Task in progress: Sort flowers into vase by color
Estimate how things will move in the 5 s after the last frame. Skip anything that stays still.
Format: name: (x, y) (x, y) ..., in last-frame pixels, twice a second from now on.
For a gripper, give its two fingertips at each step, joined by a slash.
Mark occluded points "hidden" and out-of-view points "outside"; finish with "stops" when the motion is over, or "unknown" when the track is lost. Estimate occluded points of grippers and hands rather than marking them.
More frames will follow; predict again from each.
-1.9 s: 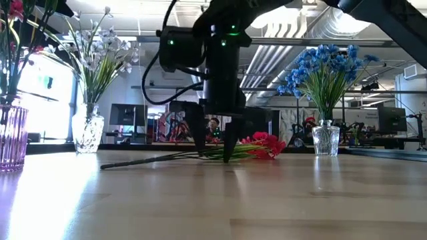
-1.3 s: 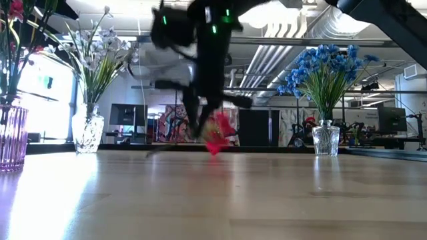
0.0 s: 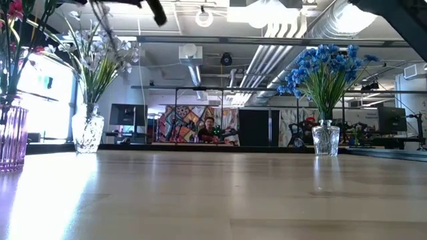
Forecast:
red flower bunch with long stem: (100, 7) (55, 7) (24, 23) (17, 35) (26, 40) (36, 46) (41, 51) stops
purple ribbed glass vase: (3, 134) (3, 134) (3, 134) (5, 134) (15, 135) (25, 135) (31, 135) stops
red flower bouquet with green leaves: (8, 53) (8, 53) (8, 53) (8, 54) (14, 56) (20, 59) (24, 60) stops
robot's left gripper: (87, 3)/outside outside outside outside outside outside outside outside outside outside outside
robot's right gripper: (97, 2)/(97, 2) outside outside outside outside outside outside outside outside outside outside

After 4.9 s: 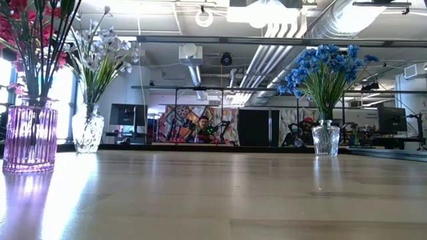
robot's right gripper: outside outside outside outside outside outside (292, 5)/(292, 5) stops

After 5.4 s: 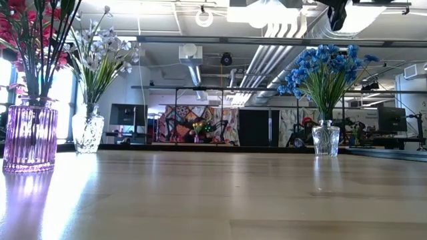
red flower bunch with long stem: (41, 53) (41, 53) (41, 53) (41, 53) (41, 53) (40, 53) (38, 52) (34, 50) (30, 48) stops
red flower bouquet with green leaves: (25, 60) (25, 60) (25, 60) (25, 60) (25, 61) (25, 62) (26, 65) (27, 69) (28, 73) (29, 72) (31, 69)
robot's left gripper: outside outside outside outside outside outside outside (106, 19)/(101, 15) (111, 46)/(107, 42) (112, 43)/(108, 39) (114, 27)/(111, 23)
robot's right gripper: outside (294, 4)/(294, 4) (290, 11)/(290, 11) (290, 12)/(290, 12) (273, 45)/(273, 45) (258, 58)/(258, 58) (259, 51)/(259, 51) (259, 49)/(259, 49) (269, 61)/(269, 61) (297, 70)/(297, 70) (271, 59)/(270, 60)

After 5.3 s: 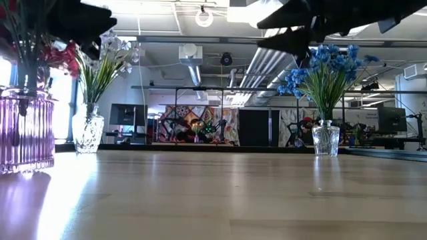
red flower bunch with long stem: (28, 45) (37, 47) stops
purple ribbed glass vase: (24, 131) (29, 133) (29, 134) (29, 134) (29, 135) (29, 135) (29, 135) (30, 135) (31, 135) (33, 135) (37, 135)
red flower bouquet with green leaves: (32, 67) (36, 67) (37, 68) (39, 65) (41, 63) (42, 62) (43, 60) (52, 62) (68, 65) (80, 65) (90, 64)
robot's left gripper: (117, 22)/(113, 16) (125, 34)/(118, 24) (123, 38)/(116, 27) (124, 30)/(116, 18) outside outside (35, 6)/(35, 5) (36, 58)/(36, 58) (50, 58)/(50, 58) (75, 51)/(75, 51) (102, 34)/(101, 33)
robot's right gripper: (256, 34)/(256, 48) (258, 26)/(257, 49) (261, 22)/(260, 41) (289, 27)/(289, 27) (298, 31)/(296, 45) (298, 35)/(296, 54) (298, 41)/(297, 52) (300, 41)/(299, 47) (301, 41)/(300, 45) stops

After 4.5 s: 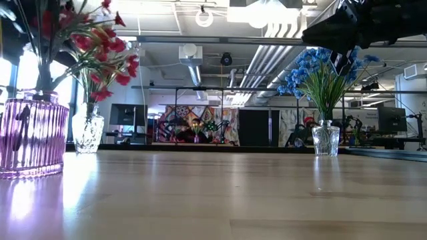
red flower bouquet with green leaves: (80, 65) (90, 64) (84, 60) (87, 63) stops
robot's left gripper: (75, 51)/(75, 51) (102, 34)/(101, 33) (91, 16)/(90, 14) (79, 10)/(79, 10) (81, 28)/(81, 28) (85, 46)/(85, 46) (83, 51)/(83, 51) (86, 59)/(86, 59) (92, 46)/(92, 46) (95, 46)/(95, 46) (96, 62)/(96, 62)
robot's right gripper: (301, 41)/(300, 44) (302, 39)/(302, 42) (305, 36)/(303, 40) (305, 38)/(304, 41) (306, 29)/(305, 32) (307, 22)/(307, 22) (328, 28)/(328, 28) (332, 45)/(332, 45) (335, 63)/(335, 63) stops

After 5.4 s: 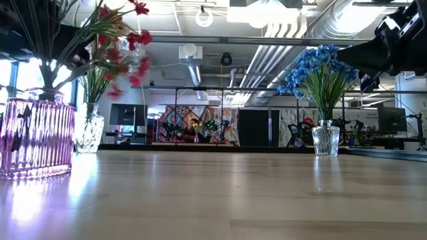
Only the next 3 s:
robot's left gripper: (94, 37)/(94, 37) (96, 45)/(96, 45) stops

